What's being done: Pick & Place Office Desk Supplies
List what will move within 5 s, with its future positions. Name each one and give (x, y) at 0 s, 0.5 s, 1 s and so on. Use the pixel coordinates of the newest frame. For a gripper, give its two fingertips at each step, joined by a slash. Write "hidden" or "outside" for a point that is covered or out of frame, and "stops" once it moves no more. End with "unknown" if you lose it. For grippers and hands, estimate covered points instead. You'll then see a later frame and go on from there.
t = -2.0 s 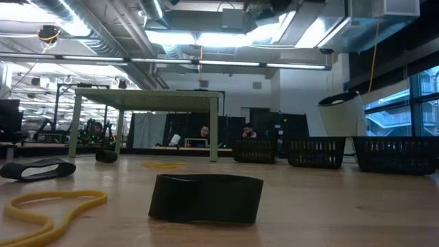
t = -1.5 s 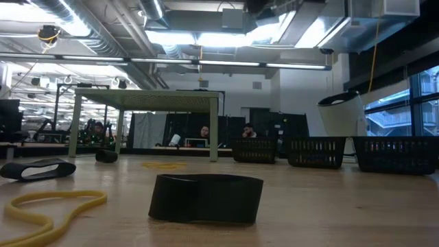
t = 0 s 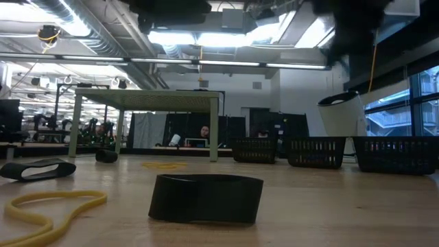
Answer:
wide black rubber band: (106, 156) (106, 156) (106, 156) (106, 156) (106, 156) (108, 156) (111, 151) (112, 142) (174, 74) hidden hidden
robot's left gripper: (206, 20)/(211, 11) (203, 14)/(207, 4) (181, 53)/(184, 44) (131, 108)/(130, 108) (114, 141)/(114, 145) (117, 153)/(109, 156) (108, 168)/(101, 169) (116, 148)/(116, 148) outside outside outside
robot's right gripper: (327, 66)/(327, 66) (387, 125)/(387, 125) (386, 131)/(389, 130) (384, 131)/(390, 130) (384, 131)/(390, 130) (383, 131)/(389, 130) (380, 130)/(386, 130) (380, 130)/(386, 130) (319, 102)/(329, 112) outside/(258, 8) outside

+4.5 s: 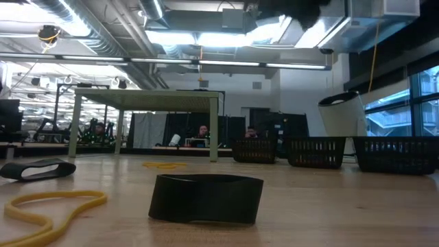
wide black rubber band: hidden hidden hidden hidden hidden (320, 65) (370, 109) (396, 127) hidden hidden hidden
robot's left gripper: outside outside outside outside outside (214, 5)/outside (170, 87)/(171, 78) (105, 137)/(101, 132) (63, 143)/(52, 134) (53, 180)/(57, 177) (54, 182)/(51, 181)
robot's right gripper: outside/(258, 8) outside outside outside outside (321, 75)/(321, 75) (382, 121)/(382, 121) (407, 132)/(408, 132) (391, 131)/(398, 129) stops

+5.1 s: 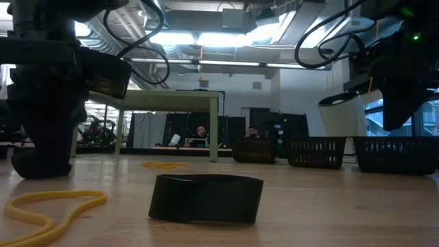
wide black rubber band: (40, 165) (108, 130) (219, 6) hidden hidden hidden (238, 10) (280, 40) (345, 86) (372, 110) hidden
robot's left gripper: (54, 182)/(53, 181) (118, 123)/(118, 123) outside outside outside outside outside (222, 25)/(227, 17) (203, 66)/(207, 61) (182, 91)/(189, 88) (173, 111)/(182, 109)
robot's right gripper: (388, 130)/(396, 128) (367, 125)/(377, 123) (293, 65)/(298, 80) outside/(240, 8) outside/(221, 6) outside/(221, 11) (221, 3)/(221, 4) (259, 41)/(259, 41) (360, 115)/(360, 115) (385, 133)/(386, 133) (391, 136)/(397, 132)

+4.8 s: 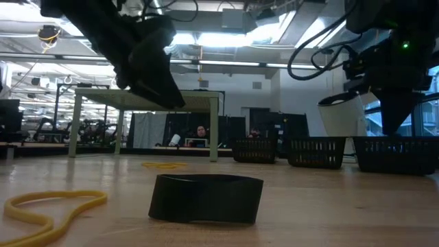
yellow rubber band: (164, 165) (164, 165) (164, 165) (161, 165) (198, 123) hidden hidden hidden hidden hidden hidden
robot's left gripper: (174, 108)/(182, 106) (170, 122)/(179, 122) (165, 166)/(173, 171) (166, 179)/(166, 179) (198, 113)/(198, 113) outside outside outside outside outside outside
robot's right gripper: (387, 134)/(392, 132) (401, 137)/(406, 132) (402, 136)/(406, 132) (406, 137)/(409, 133) (404, 132)/(407, 130) (336, 76)/(341, 80) outside outside outside outside outside

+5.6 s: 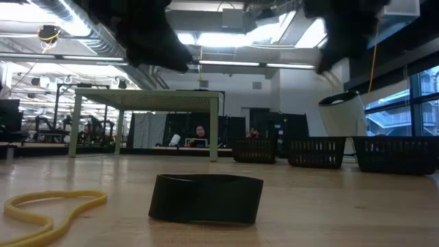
yellow rubber band: (330, 78) (385, 96) (400, 112) (398, 121) (388, 139) (384, 141) stops
robot's left gripper: (188, 70)/(192, 61) (172, 66)/(172, 56) (163, 61)/(160, 48) (101, 78)/(76, 51) (66, 94)/(32, 71) (14, 144)/outside outside outside (68, 65)/(67, 65) outside outside
robot's right gripper: (318, 73)/(318, 73) (380, 95)/(380, 95) (395, 111)/(396, 110) (390, 117)/(396, 111) (397, 121)/(396, 116) (387, 119)/(386, 119) (384, 118)/(383, 119) (380, 117)/(380, 120) (369, 114)/(371, 119) (303, 74)/(303, 91) outside

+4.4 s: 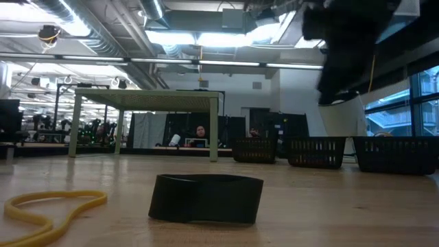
teal rubber band: hidden hidden hidden hidden hidden hidden hidden hidden (370, 114) (379, 120) hidden
robot's left gripper: outside outside outside outside outside outside outside outside outside outside (147, 46)/(135, 33)
robot's right gripper: (319, 90)/(321, 103) outside/(245, 3) outside outside outside outside outside (271, 59)/(271, 59) (368, 108)/(368, 108) (376, 111)/(377, 111) (380, 112)/(383, 111)

